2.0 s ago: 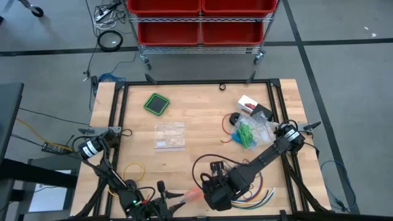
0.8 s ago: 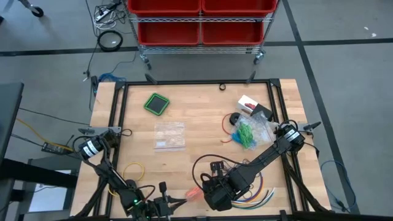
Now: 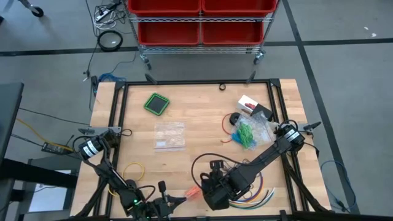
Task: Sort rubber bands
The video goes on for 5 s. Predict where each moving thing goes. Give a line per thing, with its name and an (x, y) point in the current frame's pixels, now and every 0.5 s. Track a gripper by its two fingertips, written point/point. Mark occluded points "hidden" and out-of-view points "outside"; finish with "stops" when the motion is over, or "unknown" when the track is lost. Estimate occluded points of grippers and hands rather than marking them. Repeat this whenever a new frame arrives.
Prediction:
robot's left gripper: (186, 199)/(186, 199) (190, 197)/(190, 197) (194, 197)/(194, 197) (196, 198)/(196, 198) (196, 198)/(196, 198) (194, 199)/(194, 199) (191, 201)/(191, 201) (189, 198)/(189, 198) (183, 196)/(183, 196) stops
robot's right gripper: (211, 186)/(210, 179) (197, 199)/(196, 190) (197, 199)/(196, 192) (197, 196)/(196, 191) (201, 192)/(201, 192) (211, 184)/(211, 184) (224, 176)/(224, 176) (231, 178)/(231, 178) (228, 184)/(228, 184) (226, 202)/(226, 202) (227, 195)/(227, 195)

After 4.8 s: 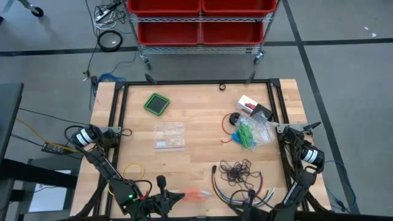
clear bag of orange rubber bands: (196, 195) (195, 192) (185, 177) (178, 162) (180, 160) (184, 162) (185, 163) (185, 163) (189, 169) stops
robot's left gripper: (185, 195)/(185, 195) (186, 193)/(186, 194) (175, 174)/(175, 174) (165, 156)/(165, 156) (172, 159)/(172, 160) (173, 160)/(174, 160) (174, 160)/(174, 160) (174, 160)/(174, 160) (172, 163)/(172, 166) (179, 160)/(180, 171) (188, 158)/(189, 170)
robot's right gripper: (228, 205)/(228, 205) (228, 181)/(228, 181) (212, 182)/(212, 182) (200, 166)/(199, 162) (197, 162)/(197, 154) (197, 159)/(197, 157) (197, 159)/(197, 159) (197, 159)/(197, 159) (197, 165)/(197, 165) (194, 166)/(194, 166) (192, 166)/(192, 166)

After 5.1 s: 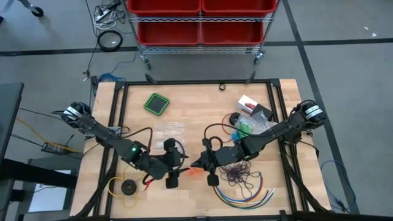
clear bag of orange rubber bands: (191, 170) (191, 169) (191, 169) (191, 169) (191, 169) (191, 170) (192, 170) (192, 166) (194, 158) (196, 150) hidden
robot's left gripper: (189, 157)/(190, 168) (189, 165)/(189, 166) (187, 166)/(187, 169) (182, 168)/(182, 168) (184, 168)/(184, 172) (183, 166)/(183, 167) (186, 163)/(186, 173) (177, 166)/(177, 172) (177, 168)/(177, 171) (168, 151)/(170, 160) (162, 162)/(164, 170)
robot's right gripper: (191, 166)/(191, 166) (191, 165)/(191, 165) (191, 165)/(191, 165) (192, 165)/(192, 165) (192, 165)/(192, 165) (192, 165)/(192, 165) (192, 164)/(192, 164) (192, 165)/(192, 165) (192, 162)/(192, 162) (197, 149)/(197, 149) (218, 123)/(218, 123)

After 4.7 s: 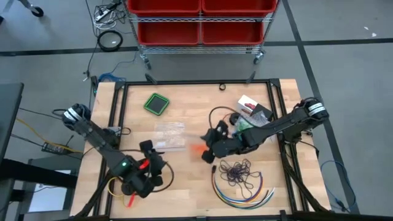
clear bag of orange rubber bands: (197, 147) hidden hidden hidden hidden (254, 125) stops
empty clear zip bag: (170, 136) (170, 136) (170, 136) (170, 136) (170, 136) (170, 136) (170, 136) (169, 136) (171, 136) (182, 138) (193, 141)
robot's left gripper: (165, 152)/(168, 161) (164, 167)/(166, 176) (166, 171)/(168, 179) (167, 172)/(169, 181) (167, 172)/(169, 180) (168, 169)/(170, 177) (168, 160)/(172, 168) (172, 157)/(176, 165) (173, 158)/(176, 166) (175, 160)/(179, 168) (173, 154)/(178, 162)
robot's right gripper: (201, 138)/(201, 138) (234, 117)/(234, 117) (252, 118)/(252, 118) (241, 140)/(244, 137) (233, 138)/(237, 132) (204, 153)/(206, 145) (185, 145)/(186, 138) (176, 143)/(176, 137) (176, 142)/(176, 138) (184, 135)/(184, 135) (201, 142)/(201, 142)

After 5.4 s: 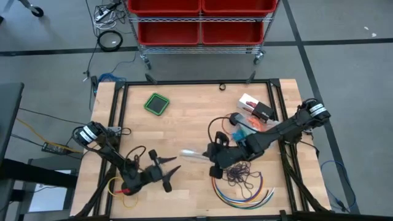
empty clear zip bag: (195, 156) (195, 168) (196, 177) (198, 181) (196, 182) (198, 176) (202, 170) stops
robot's left gripper: (177, 157)/(181, 166) (176, 157)/(180, 164) (185, 166)/(188, 174) (196, 175)/(196, 175) (194, 176)/(194, 176) (197, 168)/(197, 168) (201, 167)/(201, 167) (203, 168)/(203, 168) (202, 173)/(202, 173) (201, 168)/(201, 177) (201, 160)/(203, 174)
robot's right gripper: (203, 155)/(203, 155) (203, 169)/(203, 169) (204, 173)/(204, 173) (205, 176)/(205, 175) (210, 181)/(209, 174) (205, 186)/(204, 180) (207, 176)/(207, 171) (210, 171)/(210, 167) (211, 168)/(211, 168) stops

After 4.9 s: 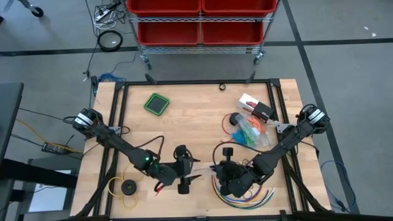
robot's left gripper: (200, 161)/(201, 175) (202, 169)/(202, 169) stops

